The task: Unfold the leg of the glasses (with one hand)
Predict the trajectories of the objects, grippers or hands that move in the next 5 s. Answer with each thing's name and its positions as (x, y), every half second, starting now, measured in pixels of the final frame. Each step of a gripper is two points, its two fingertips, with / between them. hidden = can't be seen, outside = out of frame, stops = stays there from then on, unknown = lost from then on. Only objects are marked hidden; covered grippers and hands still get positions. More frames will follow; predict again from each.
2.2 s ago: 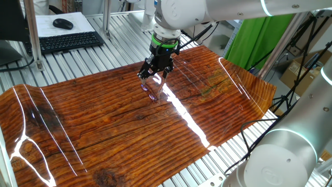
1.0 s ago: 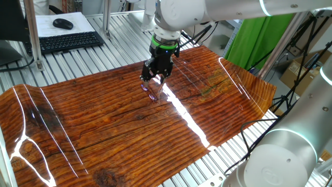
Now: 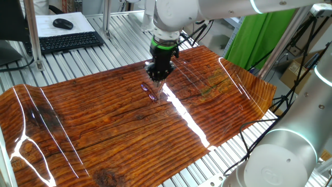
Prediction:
gripper: (156, 86)/(156, 86) (161, 87)/(161, 87) (156, 86)/(156, 86) (155, 83)/(155, 83) (153, 84)/(153, 84) (150, 87)/(150, 87) (151, 86)/(151, 86) (150, 86)/(150, 86) (151, 87)/(151, 87) (150, 87)/(150, 87) (147, 86)/(148, 86)

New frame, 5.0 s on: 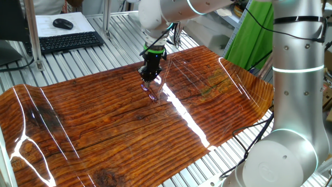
thin dark-red framed glasses: (149, 92) (149, 92) (149, 92) (149, 92) (149, 92) (149, 92) (148, 92) (148, 92) (149, 90) (152, 86) (154, 83)
gripper: (147, 86)/(147, 86) (147, 84)/(147, 84) (147, 84)/(147, 84) (145, 85)/(148, 84) (145, 86)/(148, 85) (145, 86)/(148, 85) (147, 86)/(147, 86) (148, 84)/(148, 84) (150, 79)/(151, 79) (154, 74)/(154, 74) (156, 71)/(156, 71)

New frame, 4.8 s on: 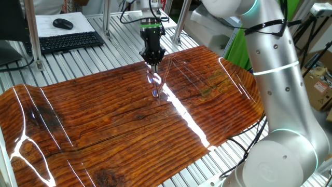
thin dark-red framed glasses: (153, 84) (154, 82) (155, 81) (153, 81) (153, 81) (152, 83) (151, 86) (147, 87) (141, 89) stops
gripper: (155, 72)/(155, 72) (158, 70)/(158, 70) (159, 69)/(159, 69) (158, 69)/(158, 69) (156, 69)/(156, 69) (157, 72)/(158, 72) (155, 75)/(155, 75) (154, 77)/(157, 76) (153, 78)/(157, 76) (148, 80)/(151, 79) (147, 85)/(151, 83)

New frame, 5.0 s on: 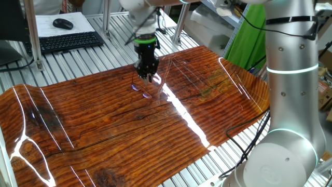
gripper: (147, 84)/(151, 82) (145, 87)/(148, 86) (143, 87)/(147, 86) (144, 89)/(148, 88) (144, 90)/(148, 89) (145, 91)/(148, 90) (145, 91)/(147, 90) (146, 90)/(147, 89) (148, 85)/(148, 85) (148, 85)/(149, 85) (148, 89)/(148, 89)

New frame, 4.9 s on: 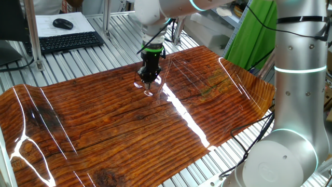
thin dark-red framed glasses: (143, 87) (142, 91) (142, 91) (143, 91) (144, 89) (144, 88) (148, 89) (151, 90) (153, 91) (151, 90) (148, 90)
gripper: (148, 88)/(148, 88) (146, 91)/(149, 89) (144, 89)/(147, 88) (144, 90)/(147, 89) (144, 89)/(145, 89) (146, 85)/(146, 85) (151, 80)/(151, 80) (155, 76)/(155, 76) (154, 75)/(154, 75) (152, 74)/(152, 74) (150, 72)/(150, 72)

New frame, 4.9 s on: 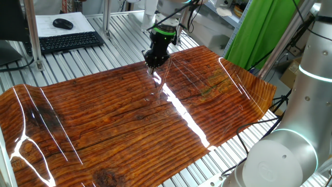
thin dark-red framed glasses: (149, 90) (147, 89) (144, 88) (142, 87) (139, 87) (135, 87) (131, 102) (128, 113) stops
gripper: (151, 74)/(151, 74) (149, 72)/(149, 72) (147, 73)/(147, 73) (146, 73)/(146, 73) (143, 73)/(143, 73) (137, 74)/(138, 74) (134, 75)/(134, 75) (130, 77)/(135, 78) (129, 79)/(133, 79) (136, 80)/(136, 80) (147, 84)/(147, 84)

